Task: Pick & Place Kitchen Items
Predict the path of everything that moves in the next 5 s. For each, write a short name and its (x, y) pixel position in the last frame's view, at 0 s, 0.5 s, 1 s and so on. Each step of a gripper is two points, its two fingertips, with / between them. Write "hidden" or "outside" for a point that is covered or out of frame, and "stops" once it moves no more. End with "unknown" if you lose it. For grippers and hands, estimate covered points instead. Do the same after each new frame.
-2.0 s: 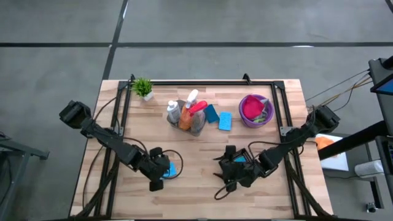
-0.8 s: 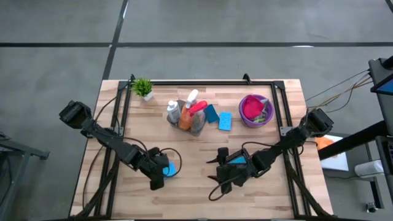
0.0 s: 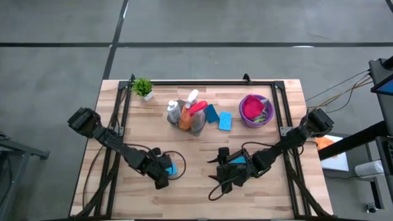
light blue sponge: (168, 170) (171, 172) (173, 178) (174, 180) (174, 180) (176, 177) (178, 174) (194, 170) (214, 165) (234, 161) (233, 163)
robot's left gripper: (164, 165)/(166, 172) (169, 170)/(169, 170) (173, 171)/(173, 171) (173, 174)/(173, 174) (173, 173)/(169, 184) (174, 171)/(169, 184) (176, 173)/(175, 177) (190, 172)/(190, 172) (217, 158)/(217, 158) (231, 161)/(231, 161) (234, 161)/(233, 168)
robot's right gripper: (208, 175)/(208, 163) (208, 181)/(207, 168) (210, 188)/(206, 174) (214, 190)/(210, 177) (214, 188)/(211, 175) (214, 186)/(211, 173) (214, 185)/(211, 172) (228, 188)/(225, 174) (236, 185)/(235, 170) (239, 184)/(239, 169) (240, 184)/(240, 169)

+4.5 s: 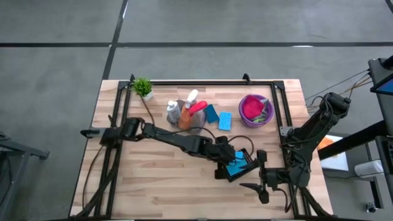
robot's left gripper: (231, 161)/(231, 161) (234, 161)/(233, 168) (233, 154)/(232, 166) (217, 152)/(218, 162) (220, 152)/(221, 162) (221, 152)/(223, 162) (219, 150)/(221, 160) (219, 153)/(221, 162) (221, 158)/(223, 167) (221, 159)/(221, 170) (197, 150)/(198, 160)
robot's right gripper: (239, 184)/(239, 169) (240, 184)/(240, 169) (240, 184)/(240, 169) (240, 181)/(240, 167) (240, 181)/(240, 166) (240, 181)/(240, 167) (240, 181)/(240, 167) (240, 181)/(240, 167) (240, 181)/(240, 167) (238, 178)/(238, 164) (235, 171)/(235, 160)

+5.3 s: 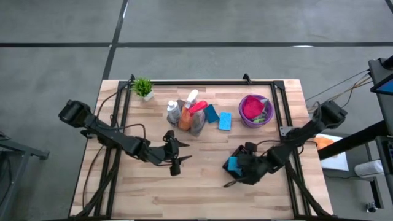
light blue sponge: (239, 164) (241, 158) (242, 158) (242, 158) (243, 156) (244, 158) (245, 161) (247, 162) (249, 162) stops
black plastic basket: (240, 163) (243, 161) (243, 161) (243, 160) (243, 160) (244, 160) (245, 160) (248, 160) (250, 161) stops
blue sponge: (240, 165) hidden hidden hidden hidden hidden hidden hidden hidden (253, 161) (254, 161)
robot's right gripper: (237, 167)/(237, 161) (240, 162)/(240, 162) (239, 163)/(239, 163) (235, 168)/(237, 160) (235, 165)/(238, 156) (237, 164)/(237, 164) (243, 166)/(243, 166) (248, 170)/(248, 170) (249, 171)/(249, 171) (251, 171)/(251, 171) (253, 168)/(253, 164)

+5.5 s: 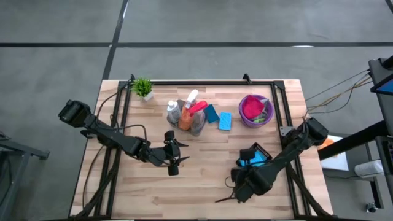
two-tone blue sponge: (225, 121) (225, 121) hidden (225, 122) (225, 121) (225, 121) (225, 120) (224, 120) (220, 128) (220, 137) (220, 139)
robot's left gripper: (188, 146)/(189, 156) (184, 148)/(183, 159) (168, 138)/(168, 148) (167, 137)/(168, 146) stops
robot's right gripper: (244, 174)/(243, 158) (213, 173)/(213, 159) (217, 141)/(217, 129) (217, 122)/(219, 111) (220, 122)/(222, 111) (221, 133)/(221, 122) (225, 125)/(226, 124) (226, 125)/(226, 125) (225, 141)/(225, 140) (220, 158)/(220, 158) (219, 155)/(218, 147)

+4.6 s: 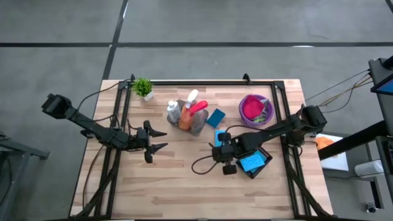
two-tone blue sponge: (220, 139) (220, 139) (220, 139) (220, 139) (234, 142) (235, 172) (234, 180) stops
robot's right gripper: (219, 157)/(219, 157) (219, 156)/(218, 146) (219, 151)/(219, 145) (219, 147)/(219, 147) (230, 150)/(230, 150) (246, 162)/(246, 162) (245, 162)/(245, 162) (210, 184)/(209, 175) (221, 195)/(220, 181) (236, 198)/(234, 188) (237, 192)/(236, 185)

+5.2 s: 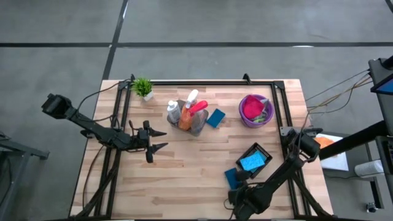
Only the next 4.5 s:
two-tone blue sponge: (233, 179) (223, 191) (205, 201) (220, 187) (240, 170) (257, 157) (258, 157) (255, 156) (254, 158) hidden
robot's right gripper: (236, 189)/(236, 188) (230, 199)/(230, 199) (211, 209)/(211, 209) (228, 193)/(228, 193) (249, 172)/(249, 172) (260, 161)/(260, 160) (258, 161)/(259, 161) (254, 166)/(254, 166) (250, 172)/(252, 161) (229, 160)/(231, 147)

